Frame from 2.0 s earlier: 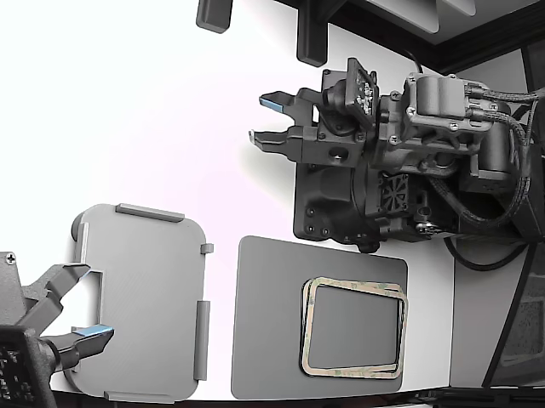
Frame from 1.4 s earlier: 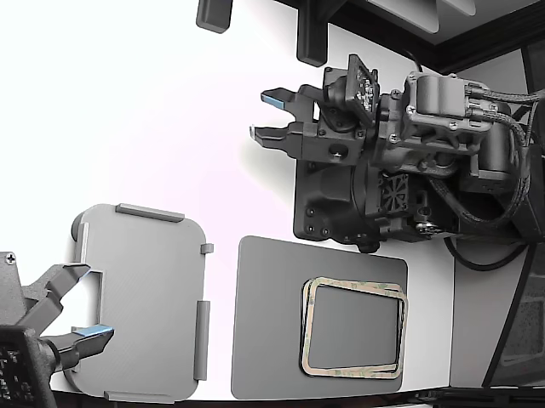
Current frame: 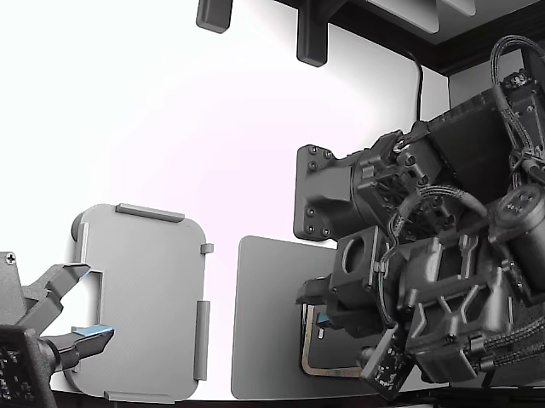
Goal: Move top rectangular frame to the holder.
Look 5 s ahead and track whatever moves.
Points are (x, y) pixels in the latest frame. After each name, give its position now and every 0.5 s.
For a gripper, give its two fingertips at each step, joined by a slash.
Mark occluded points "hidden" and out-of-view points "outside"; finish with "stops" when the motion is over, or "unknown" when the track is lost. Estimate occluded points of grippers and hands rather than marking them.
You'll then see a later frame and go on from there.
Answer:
tan rectangular frame: (356, 329) (356, 329) (356, 329) (356, 329) (356, 329) (356, 329) (356, 329) (356, 328) (357, 329) (362, 333) (366, 341)
right gripper: (317, 324)/(296, 301) (315, 346)/(299, 324) (314, 368)/(301, 347) (312, 367)/(300, 348) (311, 359)/(298, 343) (310, 352)/(298, 339) (308, 344)/(301, 337) (307, 340)/(302, 336) (307, 340)/(303, 336) (312, 342)/(307, 339) (316, 344)/(312, 341)

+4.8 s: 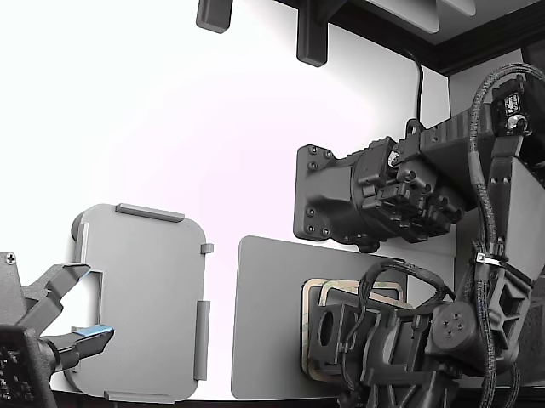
tan rectangular frame: (367, 336) (364, 349) (315, 380) (237, 349) (176, 324) (148, 313) (149, 309) (147, 306) stops
right gripper: (317, 344)/(313, 341) (315, 344)/(311, 341) (279, 312)/(275, 309) (213, 267)/(209, 269) (161, 233)/(158, 238) (138, 218)/(137, 223) (139, 214)/(137, 219) (136, 211)/(135, 216) stops

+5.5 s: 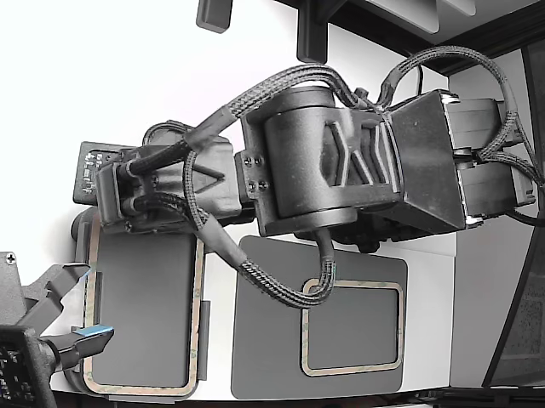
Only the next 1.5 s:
right gripper: (133, 210)/(131, 218) (133, 195)/(131, 220) (148, 144)/(139, 180) (210, 85)/(203, 126)

